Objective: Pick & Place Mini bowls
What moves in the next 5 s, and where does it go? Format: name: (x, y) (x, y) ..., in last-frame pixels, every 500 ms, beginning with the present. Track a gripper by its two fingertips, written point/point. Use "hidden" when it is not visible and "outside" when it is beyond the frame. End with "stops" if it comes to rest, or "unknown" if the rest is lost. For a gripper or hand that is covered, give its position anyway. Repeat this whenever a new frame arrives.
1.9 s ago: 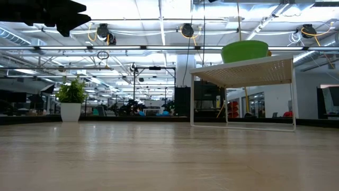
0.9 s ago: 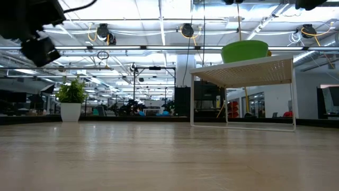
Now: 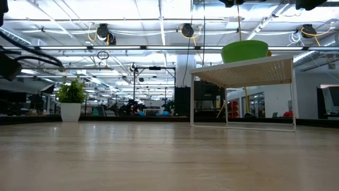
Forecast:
green mini bowl: hidden hidden hidden (120, 22) (148, 1) (156, 13) (155, 14) (154, 13) (158, 13) (160, 19) (161, 21)
robot's left gripper: outside outside (15, 112)/(14, 112) (132, 18)/(132, 18) outside (150, 2)/(150, 3) outside outside outside outside outside
robot's right gripper: outside outside outside outside outside (168, 4)/(176, 5) (172, 6)/(185, 6) (173, 21)/(184, 22) (176, 20)/(178, 20) stops

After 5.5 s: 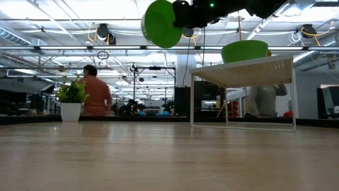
green mini bowl: (162, 24) (165, 14) (185, 1) (221, 9) (241, 26) (244, 36) (244, 46) stops
robot's left gripper: outside (91, 13)/(81, 2) (86, 22)/(75, 11) (85, 25)/(74, 14) (85, 28)/(74, 18) stops
robot's right gripper: (177, 24)/(177, 24) (178, 14)/(178, 14) outside (231, 21)/(231, 21) (244, 28)/(244, 28) (251, 40)/(251, 40) (247, 40)/(248, 41) (248, 37)/(250, 40) (237, 27)/(239, 30) (233, 37)/(233, 37) (244, 62)/(244, 62)

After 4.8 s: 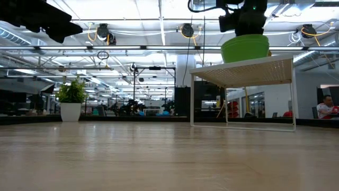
green mini bowl: (245, 47) (246, 47) (248, 47) (252, 44) (257, 43) (265, 45) (261, 45) (250, 45) (244, 46) (243, 46) (247, 46)
green mini bowl: (245, 51) (246, 51) (249, 50) (253, 47) (259, 45) (266, 47) (262, 47) (250, 47) (244, 48) (243, 48) (247, 48)
robot's left gripper: (84, 30)/(73, 20) (85, 29)/(74, 19) (88, 30)/(85, 22) (85, 35)/(76, 27) (79, 48)/(69, 41) (78, 44)/(68, 35) (78, 44)/(68, 35) (78, 45)/(68, 36) stops
robot's right gripper: (243, 58)/(243, 58) (240, 50)/(240, 50) (222, 12)/(222, 12) (232, 23)/(232, 23) (250, 37)/(250, 37) (251, 37)/(251, 37) (239, 21)/(239, 21) outside outside outside (238, 21)/(239, 21)

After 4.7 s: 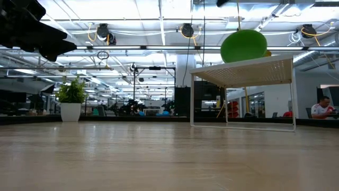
green mini bowl: (244, 46) (249, 46) (251, 47) (251, 47) (251, 47) (252, 47) (253, 46) (253, 42) (251, 43) (248, 46) (246, 47)
green mini bowl: (244, 48) (249, 48) (251, 49) (251, 49) (251, 49) (252, 49) (253, 49) (253, 47) (251, 48) (248, 50) (246, 51)
robot's right gripper: (216, 2)/(217, 4) (242, 29)/(242, 28) (243, 35)/(242, 34) (247, 28)/(245, 27) (244, 30)/(244, 27) (247, 37)/(247, 35) (252, 43)/(252, 42) (251, 40)/(251, 40) (249, 46)/(248, 46) (248, 50)/(248, 50) (247, 50)/(247, 50)

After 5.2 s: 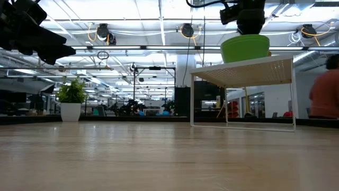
green mini bowl: (245, 47) (245, 48) (246, 48) (252, 47) (268, 43) (285, 41) (284, 41) (280, 42) stops
green mini bowl: (245, 51) (245, 51) (246, 51) (252, 50) (269, 45) (287, 43) (286, 43) stops
robot's left gripper: (77, 51)/(67, 42) (77, 51)/(67, 42) (77, 51)/(67, 42) (77, 48)/(67, 40) (76, 49)/(66, 35) (75, 50)/(65, 36) (75, 53)/(65, 39) (75, 53)/(65, 39) (75, 53)/(65, 38) (75, 53)/(65, 38) (75, 50)/(64, 35)
robot's right gripper: (248, 50)/(248, 50) (235, 21)/(238, 24) (208, 10)/(210, 14) (233, 25)/(230, 32) (248, 41)/(243, 46) (265, 8)/(253, 20) (269, 4)/(255, 17) outside (239, 5)/(243, 8) (238, 30)/(241, 31) (252, 15)/(251, 18)

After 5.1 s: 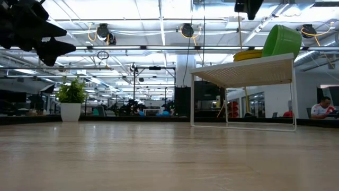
green mini bowl: (281, 42) (281, 42) (281, 42) (280, 42) (280, 43) (279, 43) (257, 44) (255, 44) stops
green mini bowl: (284, 43) (284, 44) (284, 43) (283, 44) (283, 44) (282, 44) (260, 45) (258, 46) stops
robot's left gripper: (77, 48)/(67, 34) (76, 53)/(67, 39) (73, 55)/(62, 40) (72, 55)/(61, 40) (71, 60)/(60, 45) stops
robot's right gripper: (252, 16)/(252, 18) (276, 33)/(263, 43) (249, 45)/(238, 45) (255, 6)/(259, 11) (275, 13)/(275, 13) (287, 28)/(287, 28) (269, 25)/(269, 25) (244, 13)/(244, 13) outside outside (230, 16)/(236, 20)

